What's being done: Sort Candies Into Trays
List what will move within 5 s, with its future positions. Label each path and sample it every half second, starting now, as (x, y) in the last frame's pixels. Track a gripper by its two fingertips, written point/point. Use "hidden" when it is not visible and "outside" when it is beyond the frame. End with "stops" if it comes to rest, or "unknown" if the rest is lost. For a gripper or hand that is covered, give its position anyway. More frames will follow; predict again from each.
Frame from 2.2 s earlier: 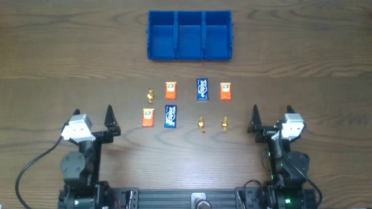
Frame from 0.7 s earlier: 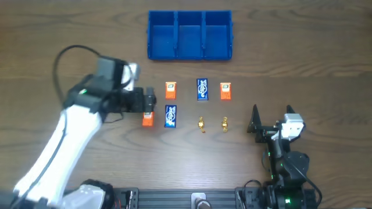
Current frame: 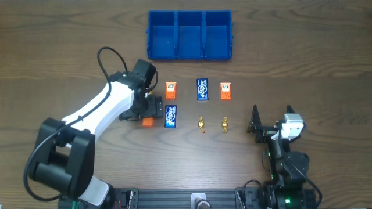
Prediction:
orange Tic Tac packet: (148, 117) (148, 115) (149, 107) (150, 99) (154, 74) (160, 34) (159, 32) (159, 39) (160, 46) stops
robot's left gripper: (133, 113)/(158, 112) (136, 115)/(159, 114) (143, 116)/(155, 116) (144, 115)/(153, 115) (150, 46)/(160, 45) (155, 28)/(164, 26) (153, 25)/(164, 24) (150, 28)/(172, 27) (168, 78)/(189, 79) (163, 92)/(182, 92) (167, 92)/(180, 92)

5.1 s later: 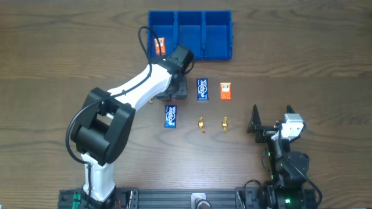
orange Tic Tac packet: (170, 91) (171, 91) hidden hidden hidden (161, 47) stops
robot's left gripper: (166, 92)/(180, 92) (168, 92)/(176, 92) (166, 43)/(176, 42) (152, 24)/(162, 23) (157, 30)/(166, 29) (152, 32)/(170, 31) (223, 61)/(242, 63) (221, 87)/(238, 88) (220, 90)/(236, 91) (223, 90)/(231, 90) (205, 49)/(214, 48)

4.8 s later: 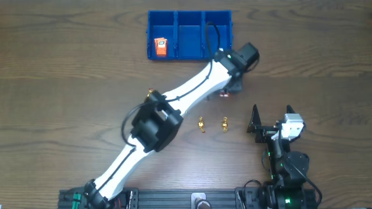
orange Tic Tac packet: (224, 88) hidden (162, 34) (163, 42) (163, 46) stops
robot's left gripper: (220, 83)/(228, 84) (154, 14)/(164, 12) (160, 33)/(168, 33) (156, 32)/(166, 32) (139, 18)/(163, 17) (65, 14)/(112, 19) (70, 94)/(108, 97) (91, 105)/(122, 109) stops

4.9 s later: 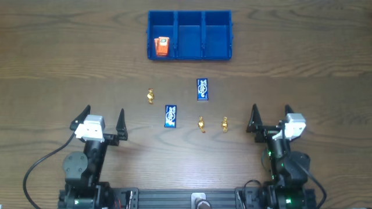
robot's right gripper: (255, 104)/(285, 104) (225, 82)/(254, 77) (160, 100)/(187, 94) (158, 119)/(185, 117) (163, 119)/(181, 119) (167, 118)/(175, 118) (170, 91)/(179, 91) (186, 21)/(195, 22) (187, 30)/(195, 30) (177, 31)/(200, 31) (189, 46)/(215, 46)

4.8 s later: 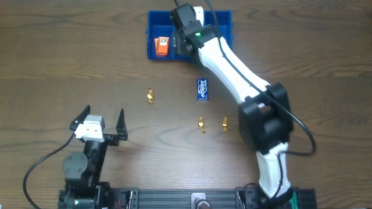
blue Eclipse gum packet: (202, 89) (202, 89) hidden hidden hidden hidden hidden hidden (196, 45) stops
robot's right gripper: (182, 41)/(206, 40) (195, 77)/(218, 78) (192, 91)/(213, 92) (199, 92)/(206, 92) (195, 80)/(202, 80) (182, 21)/(190, 21) (187, 32)/(194, 32) (175, 33)/(201, 34) (138, 66)/(168, 61) (138, 98)/(162, 95) (144, 97)/(161, 97)

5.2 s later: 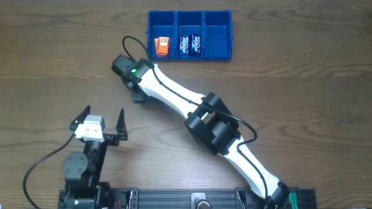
robot's right gripper: (146, 98)/(159, 98) (150, 98)/(153, 98) (187, 42)/(191, 42) (214, 22)/(218, 23) (211, 24)/(225, 26) (199, 35)/(218, 36) (191, 114)/(210, 113) (191, 124)/(209, 125) (194, 124)/(208, 124) (197, 124)/(206, 124) (202, 120)/(205, 120)

